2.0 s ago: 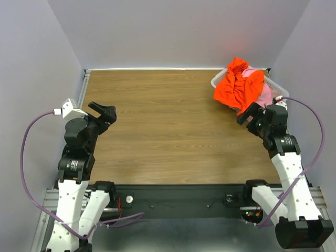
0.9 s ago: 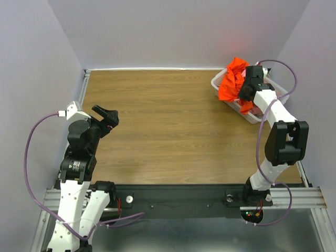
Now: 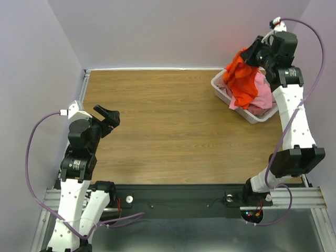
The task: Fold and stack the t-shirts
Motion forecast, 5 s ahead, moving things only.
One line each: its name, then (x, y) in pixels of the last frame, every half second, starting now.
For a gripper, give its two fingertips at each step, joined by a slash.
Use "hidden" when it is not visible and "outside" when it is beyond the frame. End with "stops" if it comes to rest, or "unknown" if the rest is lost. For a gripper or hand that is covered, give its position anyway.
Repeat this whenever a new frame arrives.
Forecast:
orange t-shirt: (242, 79) (173, 101) (178, 137) (179, 137) (179, 137) (180, 136) (180, 136) (176, 134) (173, 120) (184, 102) (167, 123)
robot's left gripper: (103, 123)/(117, 112) (105, 125)/(119, 115) (110, 134)/(123, 122) (129, 147)/(140, 137) (146, 150)/(156, 144) (151, 143)/(151, 143) (150, 133)/(150, 133) (149, 132)/(149, 132) (133, 94)/(133, 94) (87, 81)/(87, 81) (78, 84)/(78, 84)
robot's right gripper: (240, 53)/(240, 53) (173, 68)/(173, 67) (209, 125)/(227, 124) (212, 136)/(230, 140) (215, 137)/(231, 144) (216, 145)/(232, 152) (221, 150)/(233, 156) (229, 153)/(229, 153) (238, 90)/(238, 90) (273, 58)/(273, 58) (253, 55)/(253, 55)

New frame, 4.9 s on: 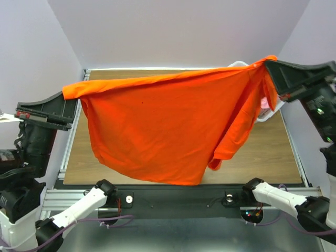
orange t-shirt: (167, 121) (164, 137) (163, 139) (163, 139) (163, 136) (163, 130) stops
robot's left gripper: (77, 85)/(77, 85) (98, 97)/(111, 84) (101, 103)/(114, 91) (112, 133)/(125, 123) (111, 125)/(124, 115) (111, 112)/(123, 103) (112, 105)/(125, 97) (97, 136)/(108, 122) (103, 161)/(111, 145) (105, 160)/(111, 144) (107, 161)/(111, 149)
robot's right gripper: (264, 56)/(264, 56) (181, 73)/(189, 72) (184, 94)/(201, 91) (192, 122)/(208, 121) (199, 115)/(214, 118) (199, 103)/(214, 107) (198, 102)/(212, 104) (190, 115)/(205, 115) (199, 121)/(214, 124) (201, 126)/(217, 130) (203, 129)/(218, 134)

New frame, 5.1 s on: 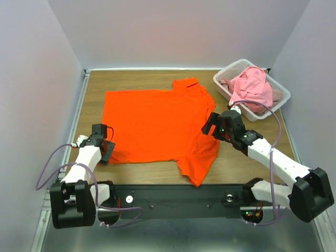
orange t-shirt: (162, 129) (162, 129) (162, 128) (162, 129) (163, 129) (163, 129) (164, 126) (164, 122) (163, 118) (163, 115) (163, 114)
robot's left gripper: (107, 160)/(111, 150) (108, 159)/(110, 153) (107, 154)/(107, 154) (108, 154)/(108, 154) (109, 153)/(109, 153) (110, 152)/(110, 152) (112, 151)/(112, 151) (113, 142)/(113, 142) (113, 131)/(113, 131) (114, 125)/(114, 125) (108, 124)/(117, 111)
robot's right gripper: (203, 128)/(218, 134) (203, 132)/(219, 137) (193, 157)/(210, 157) (196, 177)/(211, 175) (203, 179)/(203, 179) (208, 179)/(208, 179) (204, 162)/(204, 162) (205, 133)/(205, 133) (207, 118)/(207, 118) (205, 108)/(205, 108) (198, 106)/(210, 108)

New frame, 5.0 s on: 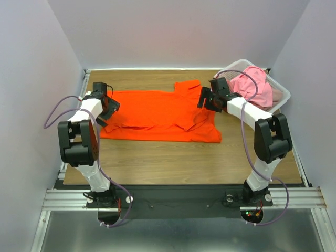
robot's left gripper: (107, 124)/(117, 110) (120, 131)/(131, 119) (122, 129)/(133, 117) (120, 127)/(131, 115) (116, 121)/(127, 109) (108, 101)/(119, 89) (109, 116)/(121, 104) (124, 122)/(136, 112) (111, 107)/(122, 96) (113, 116)/(125, 105) (121, 123)/(133, 113)
robot's right gripper: (198, 106)/(211, 108) (182, 123)/(197, 125) (175, 122)/(189, 125) (171, 106)/(185, 107) (186, 129)/(202, 130) (190, 135)/(205, 137) (186, 128)/(201, 129) (187, 133)/(202, 135) (189, 133)/(204, 135) stops

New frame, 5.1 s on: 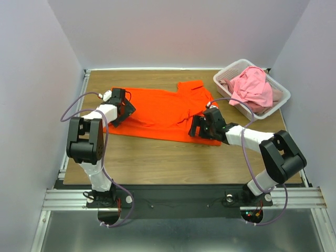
orange t-shirt: (163, 113) (165, 114) (168, 114) (171, 117) (175, 131) (174, 138) stops
robot's left gripper: (119, 123)/(131, 112) (112, 111)/(123, 100) (112, 117)/(124, 105) (124, 126)/(136, 115) (129, 146)/(142, 135) (121, 155)/(133, 142) (119, 147)/(132, 134) (113, 149)/(125, 135) (104, 138)/(116, 125) (101, 125)/(111, 114) (107, 120)/(112, 115)
robot's right gripper: (190, 133)/(205, 135) (192, 134)/(207, 136) (194, 136)/(209, 138) (196, 142)/(211, 145) (204, 153)/(220, 157) (197, 139)/(213, 142) (183, 141)/(198, 143) (169, 129)/(183, 129) (171, 105)/(186, 105) (185, 95)/(200, 95) (179, 97)/(193, 95)

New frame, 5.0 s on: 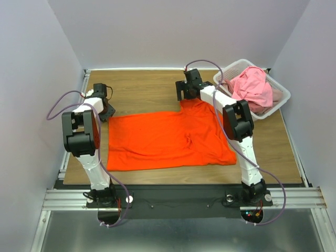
orange t-shirt: (173, 138) (173, 138) (173, 138) (173, 139) (173, 141) (173, 143) (172, 145) (172, 146) (171, 146) (169, 146) (168, 145)
robot's left gripper: (107, 120)/(112, 115) (111, 116)/(111, 116) (113, 120)/(113, 120) (114, 122)/(114, 122) (114, 126)/(114, 126) (113, 129)/(113, 129) (109, 131)/(109, 131) (105, 144)/(111, 135) (107, 139)/(118, 125) (123, 140)/(134, 129) (119, 137)/(130, 125)
robot's right gripper: (179, 97)/(193, 95) (176, 100)/(189, 97) (184, 98)/(184, 98) (190, 100)/(190, 100) (196, 106)/(196, 106) (198, 123)/(198, 123) (202, 123)/(202, 123) (203, 140)/(209, 140) (195, 134)/(212, 136) (197, 134)/(214, 135) (207, 142)/(224, 144)

